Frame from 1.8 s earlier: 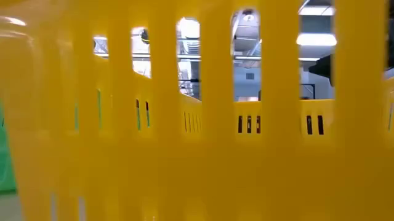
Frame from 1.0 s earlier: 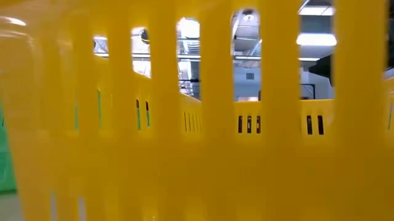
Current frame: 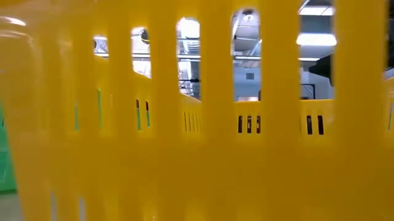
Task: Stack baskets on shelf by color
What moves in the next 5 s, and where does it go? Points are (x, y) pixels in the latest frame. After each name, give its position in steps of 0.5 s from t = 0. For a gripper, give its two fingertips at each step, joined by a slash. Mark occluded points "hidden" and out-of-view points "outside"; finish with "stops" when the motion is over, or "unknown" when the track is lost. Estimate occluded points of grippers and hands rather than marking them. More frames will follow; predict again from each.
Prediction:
left gripper: (97, 43)/(96, 46) (103, 47)/(103, 50) stops
right gripper: (308, 68)/(309, 71) (306, 62)/(307, 65) (305, 52)/(306, 59) (305, 42)/(305, 51) (313, 35)/(314, 38) (339, 50)/(343, 52) (344, 94)/(349, 94) (353, 112)/(363, 112) (330, 94)/(342, 94) (264, 54)/(276, 54) (233, 58)/(244, 60)

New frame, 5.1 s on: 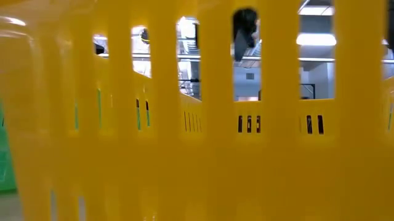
left gripper: (105, 48)/(104, 51) (104, 47)/(104, 51) (104, 47)/(103, 50) (104, 47)/(103, 50) (104, 47)/(103, 50) (104, 47)/(103, 50) (104, 47)/(103, 50) (104, 48)/(104, 51) (105, 48)/(104, 51) (102, 47)/(101, 51) (91, 42)/(88, 50)
right gripper: (227, 58)/(238, 61) (224, 89)/(237, 91) (224, 107)/(237, 109) (226, 117)/(238, 118) (227, 120)/(239, 122) (229, 125)/(240, 126) (229, 127)/(240, 129) (223, 96)/(235, 99) (219, 58)/(231, 60) (215, 34)/(227, 36) outside

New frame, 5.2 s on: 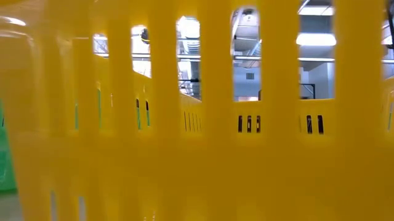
yellow slotted basket: hidden hidden hidden hidden (173, 74) (176, 88) (180, 104) (183, 86) hidden hidden hidden
left gripper: (86, 40)/(83, 49) (108, 65)/(121, 68) (132, 88)/(154, 85) (145, 85)/(158, 83) (148, 74)/(152, 73) (156, 84)/(158, 83) (165, 98)/(168, 98) (165, 81)/(168, 81) (166, 83)/(169, 83) (167, 99)/(170, 99) (169, 115)/(172, 115)

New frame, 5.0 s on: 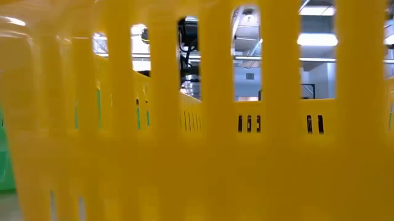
left gripper: (169, 115)/(172, 115) (162, 107)/(182, 107) (155, 99)/(191, 99) (151, 61)/(173, 61) outside outside outside outside outside outside outside
right gripper: outside outside outside outside outside outside (294, 52)/(303, 57) (305, 56)/(316, 62) (278, 71)/(298, 73) (265, 97)/(296, 99) (252, 108)/(289, 110)

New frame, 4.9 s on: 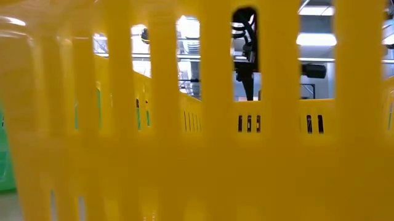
yellow slotted basket: hidden hidden hidden hidden hidden hidden hidden (233, 20) (240, 18) (225, 38) (215, 55)
right gripper: (251, 106)/(289, 108) (259, 109)/(291, 110) (272, 89)/(298, 90) (284, 85)/(298, 86) (291, 100)/(302, 101) (294, 118)/(303, 119) (286, 114)/(290, 114) (266, 9)/(270, 10) (241, 1)/(245, 2) (231, 24)/(235, 25) (230, 40)/(234, 41)

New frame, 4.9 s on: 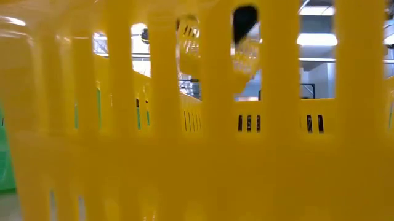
yellow slotted basket: (215, 55) (211, 52) (207, 38) (208, 38) (207, 43) (205, 46) (203, 47) (199, 50) (191, 52) (181, 45) (174, 39)
right gripper: (232, 43)/(236, 44) (223, 29)/(227, 30) (218, 17)/(222, 18) (222, 23)/(226, 24) (224, 30)/(227, 31) (223, 31)/(226, 33) (219, 29)/(222, 31) (207, 29)/(211, 31) (189, 29)/(193, 31) (173, 29)/(177, 31) (160, 29)/(164, 31)

